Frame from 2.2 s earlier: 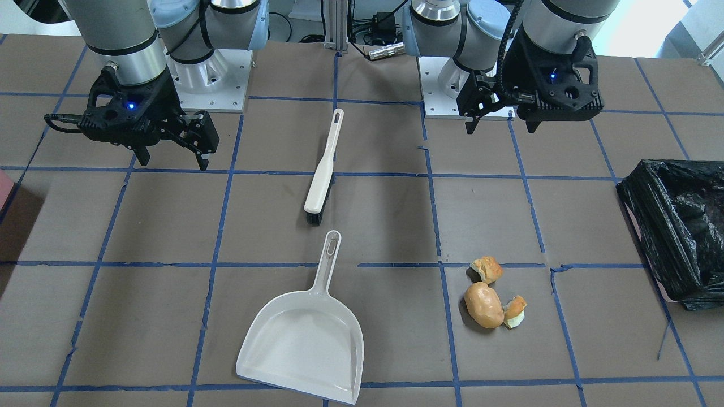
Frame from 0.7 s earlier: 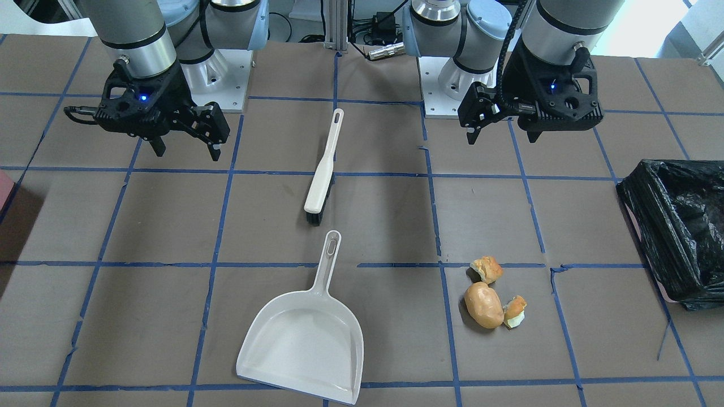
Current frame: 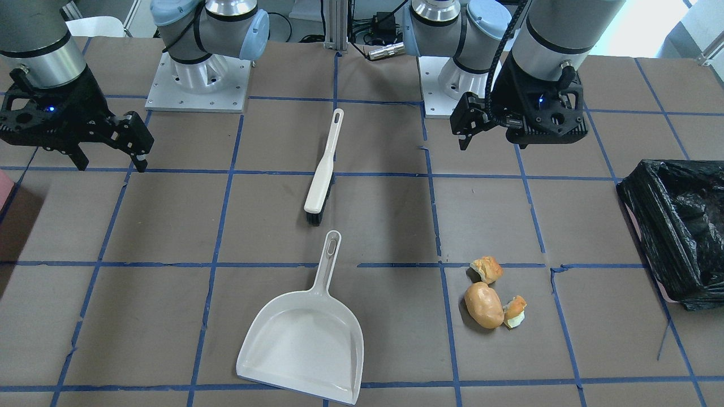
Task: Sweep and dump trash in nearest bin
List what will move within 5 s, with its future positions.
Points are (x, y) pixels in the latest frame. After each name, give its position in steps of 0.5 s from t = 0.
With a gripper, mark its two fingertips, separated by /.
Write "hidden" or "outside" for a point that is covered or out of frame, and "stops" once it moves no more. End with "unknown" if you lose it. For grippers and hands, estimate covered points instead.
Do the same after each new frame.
white dustpan: (302, 331) (302, 331) (302, 331) (302, 331) (302, 331) (302, 331) (300, 331) (304, 332) (342, 332) (408, 316) (464, 303)
robot's left gripper: (515, 146)/(462, 147) (446, 191)/(394, 184) (368, 240)/(322, 228) (350, 253)/(306, 244) (351, 259)/(309, 251) (346, 260)/(307, 252) (342, 260)/(310, 253) (329, 257)/(314, 254) (367, 255)/(351, 251) (441, 234)/(425, 229) (519, 225)/(502, 217)
robot's right gripper: (141, 169)/(86, 167) (141, 170)/(87, 168) (145, 170)/(91, 169) (145, 170)/(91, 169) (146, 170)/(92, 169) (146, 170)/(92, 169) (147, 170)/(93, 169) (147, 170)/(94, 169) (147, 170)/(94, 169) (153, 166)/(100, 165) (187, 156)/(138, 152)

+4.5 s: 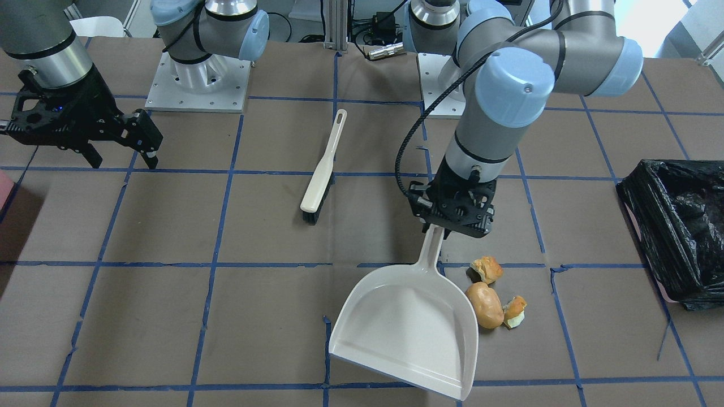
white dustpan: (407, 317) (463, 303) (519, 290) (564, 280) (579, 277) (579, 274) (569, 271) (565, 272) stops
robot's left gripper: (440, 235)/(424, 229) (518, 225)/(502, 217) (592, 228)/(577, 217) (635, 228)/(623, 216) (656, 238)/(646, 225) (650, 246)/(641, 232) (641, 246)/(633, 232) (635, 251)/(628, 238) stops
robot's right gripper: (152, 166)/(100, 165) (186, 156)/(137, 152) (243, 148)/(198, 141) (269, 142)/(231, 133) (289, 141)/(255, 128) (313, 148)/(282, 133) (335, 160)/(305, 144) (341, 156)/(312, 140) (341, 152)/(313, 136) (344, 151)/(316, 136) (350, 156)/(322, 143)

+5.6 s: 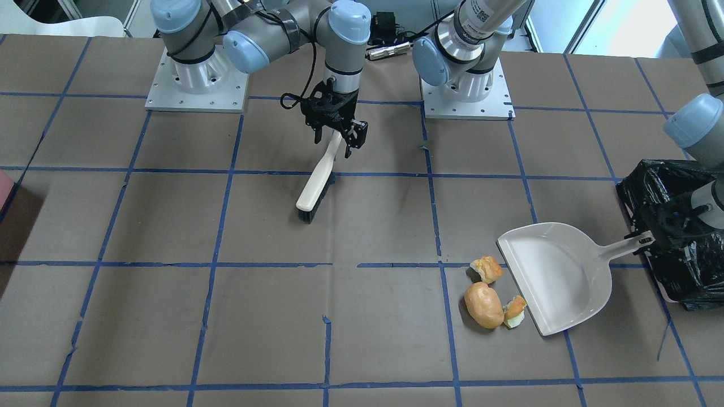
white hand brush: (321, 170) (321, 170) (320, 171) (321, 172) (352, 197) (382, 223) (416, 249) (451, 275) (470, 276) (488, 275) (507, 274)
brown potato: (483, 305) (483, 305) (483, 305) (483, 305) (483, 305) (483, 305) (484, 305) (485, 305) (500, 299) (516, 292) (532, 285)
pale crusted bread chunk: (514, 311) (514, 311) (514, 311) (514, 311) (514, 311) (514, 311) (514, 311) (514, 311) (525, 310) (538, 309) (551, 309)
robot's right gripper: (346, 157)/(319, 144) (347, 154)/(321, 141) (342, 151)/(330, 146) (344, 151)/(335, 147) (362, 159)/(352, 156) (385, 185)/(374, 184) (423, 218)/(412, 218) (438, 233)/(427, 234) (458, 252)/(447, 254) (473, 249)/(462, 251) (495, 232)/(484, 234)

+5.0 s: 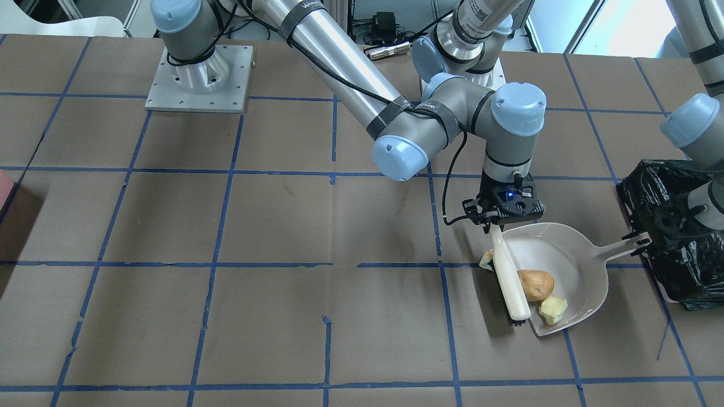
white hand brush: (508, 274) (496, 275) (484, 276) (475, 271) (474, 249) (491, 234) (510, 219) (523, 207) (510, 211) (497, 214) (473, 221)
golden bread chunk: (492, 259) (493, 256) (494, 253) (495, 251) (495, 251) (508, 246) (522, 240) (531, 236) (525, 238) (518, 240) (509, 242)
robot's left gripper: (630, 252)/(623, 239) (630, 252)/(623, 238) (630, 251)/(623, 238) (624, 250)/(617, 237) (622, 250)/(615, 237) (623, 250)/(616, 237) (623, 249)/(616, 237) (623, 250)/(616, 237) (623, 250)/(616, 237) (622, 250)/(615, 237) (612, 251)/(605, 238)
robot's right gripper: (497, 230)/(486, 232) (519, 211)/(507, 211) (508, 219)/(495, 219) (460, 230)/(448, 231) (463, 211)/(453, 213) (488, 186)/(478, 187) (516, 171)/(505, 172) (523, 166)/(512, 167) (509, 165)/(498, 166) (496, 174)/(485, 174) (472, 180)/(461, 180)

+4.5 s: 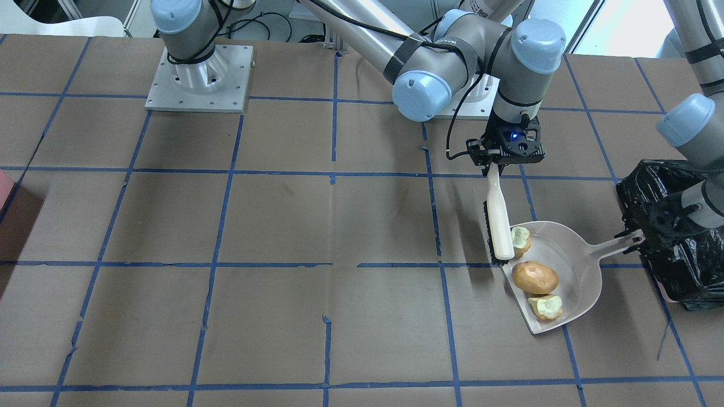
white hand brush: (498, 214) (473, 221) (435, 217) (397, 211) (368, 202) (352, 188) (337, 174) (329, 167) (330, 168) (331, 171) (332, 176)
white dustpan: (553, 272) (545, 275) (559, 277) (576, 279) (605, 268) (649, 240) (694, 213) (717, 195) (716, 190) stops
brown potato: (535, 277) (528, 280) (547, 280) (569, 279) (581, 279) hidden hidden hidden hidden hidden (717, 192)
golden bread chunk: (518, 240) (509, 242) (520, 243) (534, 245) (566, 235) (622, 214) (677, 192) (710, 178) (715, 173) (712, 179) (684, 216)
pale crusted bread chunk: (546, 306) (538, 309) (560, 312) (586, 315) (600, 317) hidden hidden hidden hidden hidden hidden
robot's left gripper: (622, 250)/(615, 237) (612, 251)/(605, 238) (604, 252)/(596, 239) (616, 251)/(607, 238) (646, 238)/(634, 226) (696, 211)/(681, 200) outside outside outside outside outside
robot's right gripper: (496, 174)/(485, 174) (473, 180)/(461, 180) (431, 183)/(419, 183) (398, 173)/(386, 173) (370, 156)/(359, 155) (347, 137)/(336, 136) (336, 131)/(325, 130) (334, 134)/(323, 134) (332, 135)/(321, 135) (332, 138)/(322, 138) (335, 144)/(325, 144)

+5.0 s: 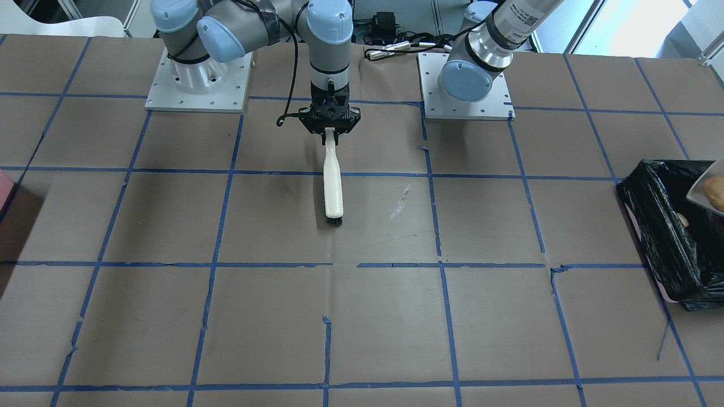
white dustpan: (715, 190) (714, 187) (713, 184) (716, 175) (714, 178) (703, 199) (692, 221) (621, 273) (547, 302) (470, 319) (393, 336)
robot's left gripper: outside outside outside outside outside outside outside (706, 204)/(686, 193) (600, 229)/(582, 219) (511, 237)/(494, 229) (440, 254)/(424, 247)
robot's right gripper: (335, 144)/(325, 144) (335, 144)/(324, 144) (337, 143)/(322, 143) (339, 144)/(318, 143) (336, 152)/(305, 151) (321, 161)/(279, 159) (287, 171)/(238, 168) (235, 169)/(179, 163) (202, 172)/(143, 167) (195, 171)/(135, 167) (190, 169)/(129, 167)

